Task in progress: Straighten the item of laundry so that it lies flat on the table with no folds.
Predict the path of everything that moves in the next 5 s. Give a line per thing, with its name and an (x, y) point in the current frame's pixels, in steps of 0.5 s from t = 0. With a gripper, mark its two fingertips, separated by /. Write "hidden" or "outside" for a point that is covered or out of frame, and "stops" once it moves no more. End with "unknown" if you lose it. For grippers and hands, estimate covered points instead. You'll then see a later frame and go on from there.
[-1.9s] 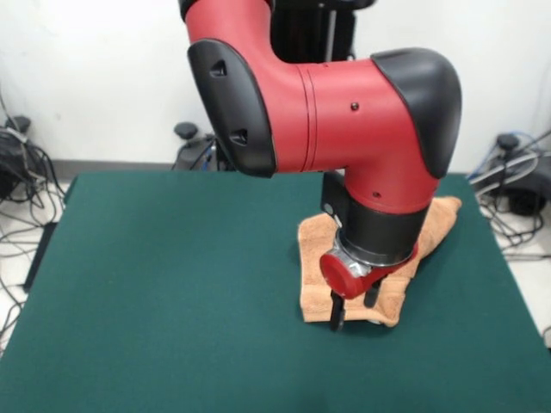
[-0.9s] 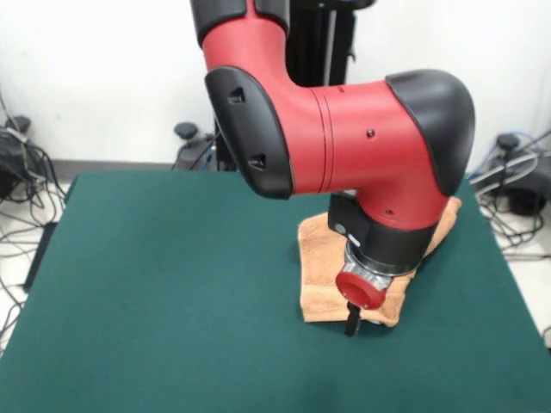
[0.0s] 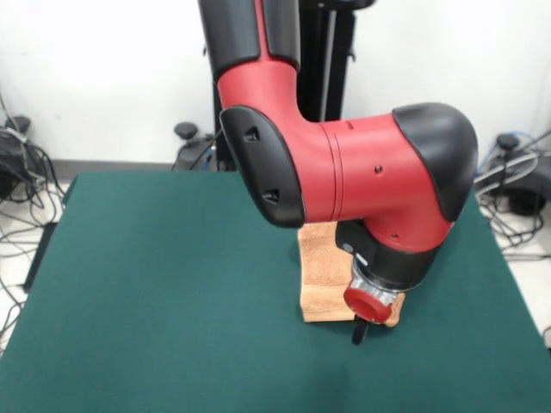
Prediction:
gripper: (379, 309)/(366, 333) (383, 317)/(371, 341) (386, 317)/(374, 341) (383, 319)/(370, 344) (380, 314)/(366, 338) (375, 298)/(362, 322) (374, 296)/(360, 320) (371, 296)/(358, 320) (371, 294)/(357, 318) (371, 297)/(358, 320) (375, 314)/(362, 337)

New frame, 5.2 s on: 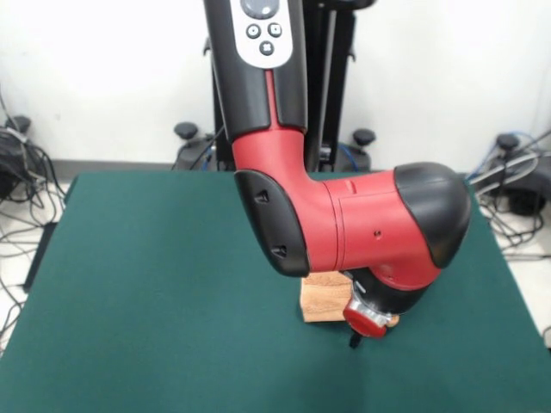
gripper: (376, 316)/(363, 339) (376, 315)/(363, 338) (376, 313)/(363, 336) (377, 313)/(364, 337) (378, 313)/(366, 336) (379, 313)/(366, 336) (379, 312)/(366, 336) (379, 312)/(367, 335) (379, 311)/(367, 334) (376, 302)/(364, 326) (374, 300)/(362, 323)

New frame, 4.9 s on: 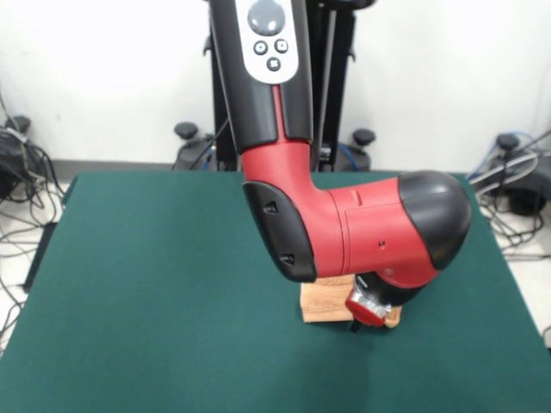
gripper: (375, 300)/(363, 323) (373, 299)/(360, 322) (373, 298)/(360, 321) (373, 298)/(360, 320) (372, 295)/(360, 317) (372, 295)/(360, 317) (372, 295)/(360, 317) (370, 298)/(362, 314) (366, 306)/(366, 306) (367, 306)/(367, 307) (366, 293)/(366, 293)

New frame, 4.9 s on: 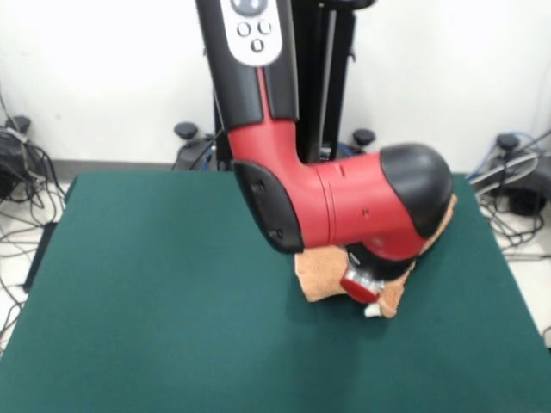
orange towel: (369, 250) (370, 236) (372, 236) (375, 236) (364, 241) (339, 237) (330, 243) (325, 231) (317, 222) stops
gripper: (367, 294)/(366, 295) (354, 263)/(354, 263) (354, 259)/(354, 259) (351, 247)/(350, 247) (324, 213)/(324, 213) (306, 184)/(305, 184) (299, 194)/(299, 195) (299, 178)/(298, 178) (301, 157)/(301, 157) (310, 156)/(310, 156) (318, 157)/(318, 157)

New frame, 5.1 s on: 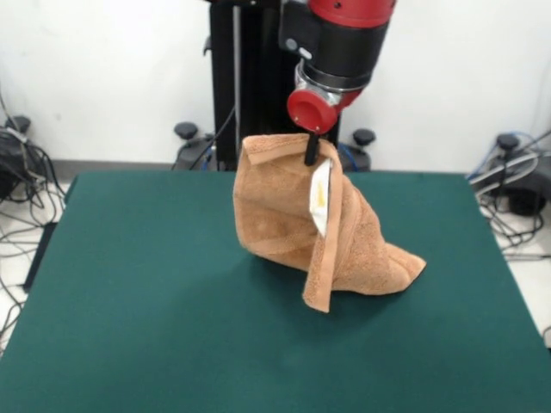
orange towel: (319, 222) (332, 223) (358, 224) (360, 223) (346, 219) (307, 191) (318, 143) (326, 116) (329, 118) (331, 108) (327, 102)
gripper: (318, 157)/(318, 157) (343, 160)/(343, 160) (395, 159)/(395, 159) (403, 158)/(403, 158) (375, 157)/(375, 157) (338, 100)/(338, 100) (350, 41)/(350, 41) (361, 18)/(361, 18) (362, 25)/(362, 25) (361, 20)/(361, 20) (357, 12)/(357, 12)

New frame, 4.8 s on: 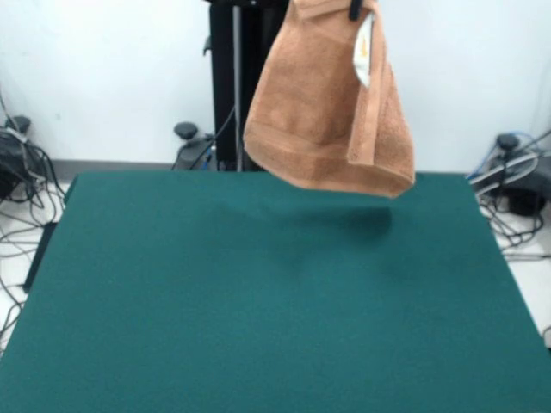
orange towel: (328, 102) (326, 100) (324, 104) (322, 117) (325, 133) (328, 146) (328, 155) (328, 161) (328, 166) (328, 171) (327, 176)
gripper: (360, 14)/(360, 14) (353, 12)/(353, 12) (352, 17)/(352, 17) (353, 38)/(352, 38) (352, 54)/(352, 55) (348, 74)/(348, 74) (345, 90)/(344, 90) (341, 103)/(341, 103) (334, 115)/(334, 115) (329, 132)/(329, 132) (325, 147)/(325, 147)

